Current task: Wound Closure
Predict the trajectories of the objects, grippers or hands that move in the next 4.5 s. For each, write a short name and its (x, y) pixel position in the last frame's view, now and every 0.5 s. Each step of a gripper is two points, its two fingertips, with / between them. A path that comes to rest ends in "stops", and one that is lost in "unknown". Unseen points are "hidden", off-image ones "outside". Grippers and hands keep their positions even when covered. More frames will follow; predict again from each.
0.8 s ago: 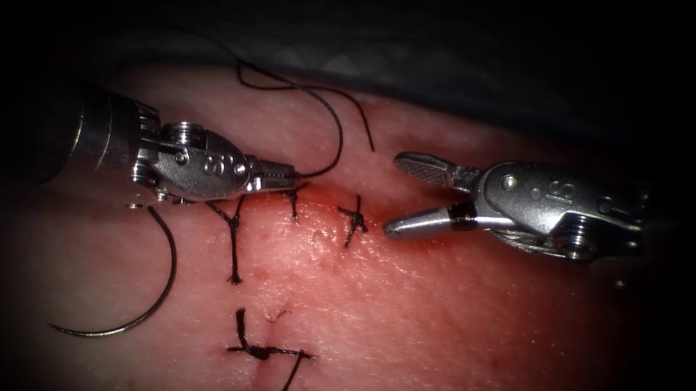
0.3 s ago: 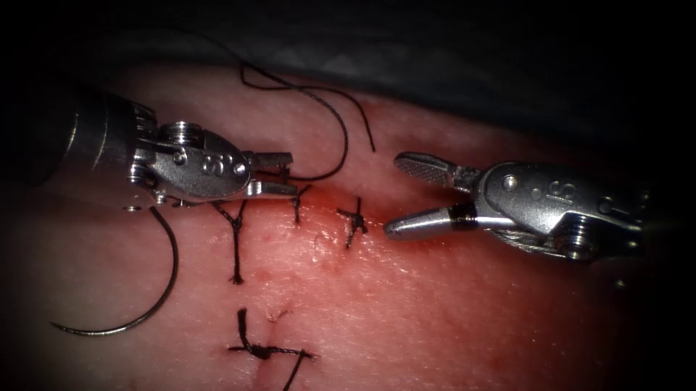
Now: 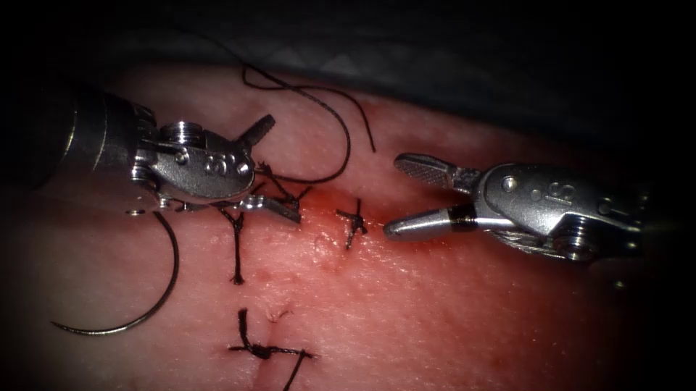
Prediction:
curved needle with black thread: (155, 272) (155, 272) (155, 272) (155, 272) (172, 249) (213, 193) (255, 136) (305, 122) (333, 151) (360, 167)
left gripper: (271, 118)/(299, 218) (189, 154)/(221, 246) (132, 208)/(162, 288) (126, 270)/(143, 347) (145, 273)/(155, 352) (178, 227)/(186, 280) (211, 182)/(218, 208) (262, 171)/(268, 193) (298, 196)/(304, 217) (322, 212)/(327, 234)
right gripper: (396, 161)/(384, 229) (395, 162)/(384, 230) (394, 163)/(383, 231) (394, 164)/(383, 231) (394, 163)/(382, 229) (397, 160)/(380, 224) (399, 157)/(379, 218) (422, 140)/(398, 182) (425, 124)/(397, 156) (401, 121)/(369, 151)

